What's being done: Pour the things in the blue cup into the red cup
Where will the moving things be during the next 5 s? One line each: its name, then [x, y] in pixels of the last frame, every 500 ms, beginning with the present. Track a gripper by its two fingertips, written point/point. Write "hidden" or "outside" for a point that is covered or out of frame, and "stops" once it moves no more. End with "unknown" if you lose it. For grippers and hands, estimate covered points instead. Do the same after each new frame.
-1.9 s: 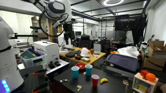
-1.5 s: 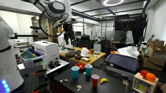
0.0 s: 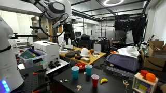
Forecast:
gripper: [73, 45]/[68, 45] [73, 48]/[68, 48] [72, 53]/[68, 51] [72, 57]/[68, 54] [73, 61]/[68, 58] [73, 63]/[69, 60] [73, 64]/[69, 61] [74, 66]/[70, 63] [75, 66]/[72, 63] [76, 66]/[72, 64] [78, 63]/[74, 61]

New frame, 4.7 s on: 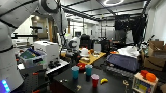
gripper: [76, 66]/[73, 63] [78, 62]/[74, 60] [78, 61]/[74, 59] [79, 61]/[75, 60] [79, 63]/[75, 62] [81, 65]/[78, 64] [80, 67]/[77, 66] [79, 68]/[78, 67] [78, 67]/[78, 67] [79, 67]/[79, 66] [80, 65]/[80, 65]

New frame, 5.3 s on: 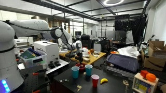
gripper: [82, 64]/[81, 64] [84, 63]/[82, 62] [83, 61]/[81, 60] [81, 61]/[79, 59] [78, 61]/[76, 59] [75, 68]/[74, 65] [74, 70]/[73, 66] [72, 68]/[72, 64] [73, 64]/[71, 61] [75, 64]/[71, 62] [77, 67]/[73, 65]

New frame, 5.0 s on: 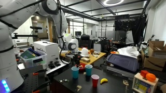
blue plastic cup: [75, 72] [75, 72] [75, 72] [75, 72] [75, 72] [76, 70] [77, 70] [79, 69] [82, 68] [84, 65] [83, 62]
gripper: [77, 67]/[73, 65] [77, 67]/[73, 64] [76, 69]/[72, 66] [75, 69]/[73, 68] [74, 69]/[74, 68] [75, 68]/[75, 67] [75, 67]/[75, 67] [77, 66]/[77, 66] [80, 65]/[80, 65] [83, 62]/[83, 62] [81, 59]/[81, 59]

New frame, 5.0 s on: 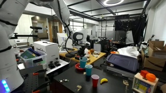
blue plastic cup: [83, 62] [85, 62] [86, 63] [88, 64] [89, 64] [90, 63] [92, 62] [95, 63] [97, 63] [98, 65] [99, 64]
gripper: [81, 59]/[81, 59] [84, 59]/[84, 59] [85, 60]/[85, 60] [86, 61]/[86, 60] [88, 61]/[88, 61] [89, 59]/[88, 59] [91, 60]/[91, 60] [94, 61]/[94, 60] [96, 61]/[96, 60] [98, 63]/[98, 62] [98, 61]/[98, 61]

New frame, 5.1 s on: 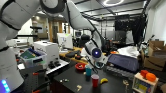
blue plastic cup: [99, 64] [97, 65] [96, 65] [94, 65] hidden hidden hidden hidden hidden hidden hidden
gripper: [98, 61]/[98, 60] [97, 63]/[96, 62] [94, 64]/[94, 63] [93, 64]/[93, 63] [93, 63]/[93, 63] [92, 62]/[92, 61] [91, 62]/[91, 61] [91, 64]/[90, 63] [91, 64]/[91, 64] [92, 65]/[92, 64] [93, 65]/[93, 64]

